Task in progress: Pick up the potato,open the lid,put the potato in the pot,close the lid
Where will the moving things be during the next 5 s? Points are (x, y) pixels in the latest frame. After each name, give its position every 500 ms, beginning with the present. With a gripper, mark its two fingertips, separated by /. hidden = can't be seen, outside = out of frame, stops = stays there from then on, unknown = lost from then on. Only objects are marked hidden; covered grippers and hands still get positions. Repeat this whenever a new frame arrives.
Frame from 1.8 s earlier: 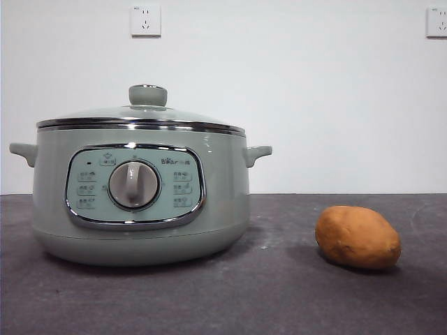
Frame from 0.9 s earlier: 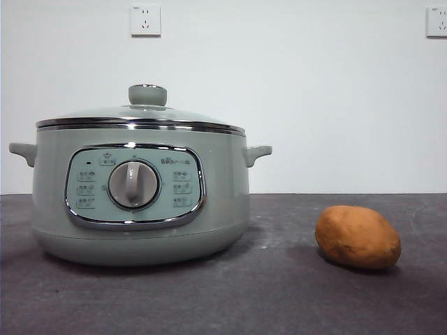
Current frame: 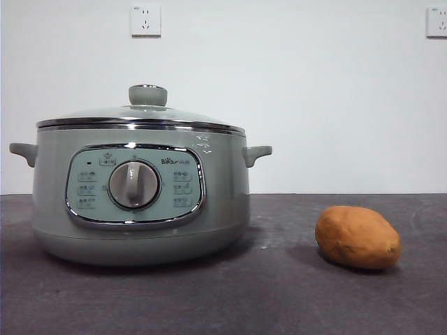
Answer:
orange-brown potato: (358, 237) (358, 237) (358, 237) (357, 237) (355, 238) (390, 144) (413, 101) (414, 96) (370, 64) (214, 68) hidden
glass pot lid with knob: (142, 114) (142, 114) (142, 114) (142, 114) (142, 114) (142, 114) (141, 114) (138, 107) (100, 0) hidden hidden
left gripper: outside outside outside outside outside (108, 47)/(146, 20) (122, 84)/(163, 71) (127, 95)/(167, 90) outside outside outside
right gripper: outside outside (316, 35)/(387, 44) (312, 185)/(379, 186) (319, 241)/(365, 230) (351, 146)/(404, 134) (372, 103)/(429, 89) (372, 97)/(430, 83) (332, 61)/(394, 54) (185, 65)/(235, 68) (146, 150)/(190, 152)

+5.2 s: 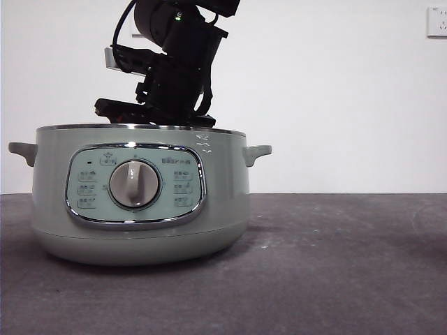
glass pot lid with knob: hidden hidden hidden (130, 30) (149, 78) (146, 109) (140, 110) (138, 114) stops
left gripper: outside outside outside outside (143, 56)/(183, 59) (137, 98)/(177, 96) (131, 100)/(171, 98) (128, 105)/(169, 103) (126, 105)/(167, 102) outside outside

